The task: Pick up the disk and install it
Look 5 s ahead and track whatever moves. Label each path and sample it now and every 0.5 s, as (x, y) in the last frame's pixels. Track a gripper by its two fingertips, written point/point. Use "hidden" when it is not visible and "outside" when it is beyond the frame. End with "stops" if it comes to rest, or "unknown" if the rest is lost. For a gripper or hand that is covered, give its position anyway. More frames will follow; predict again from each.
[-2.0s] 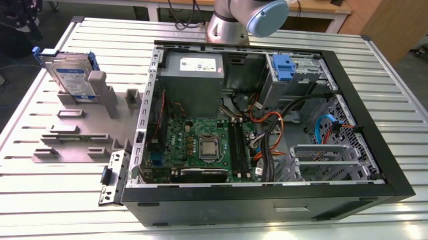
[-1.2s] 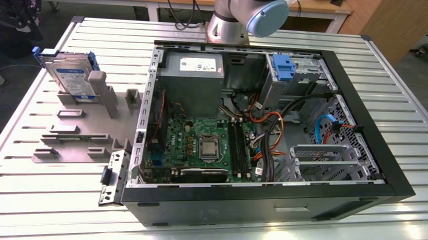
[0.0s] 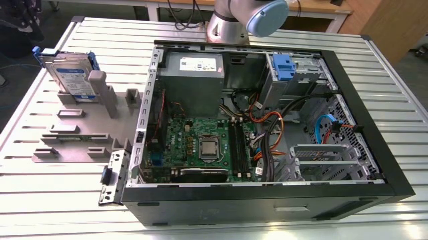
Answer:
gripper: (41, 41)/(40, 41) (42, 40)/(39, 43) (45, 37)/(37, 45) (47, 35)/(35, 48) (49, 35)/(35, 52) (50, 38)/(36, 54) (52, 40)/(38, 57) (52, 42)/(39, 59) (53, 44)/(40, 60) (53, 45)/(41, 62) (54, 47)/(42, 63)

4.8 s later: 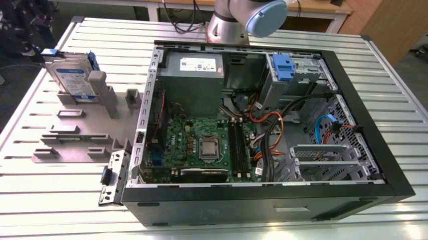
gripper: (54, 46)/(42, 63) (54, 47)/(43, 64) (55, 49)/(44, 65) (56, 50)/(45, 66) (57, 51)/(46, 68) (57, 53)/(46, 69) (57, 56)/(49, 69) stops

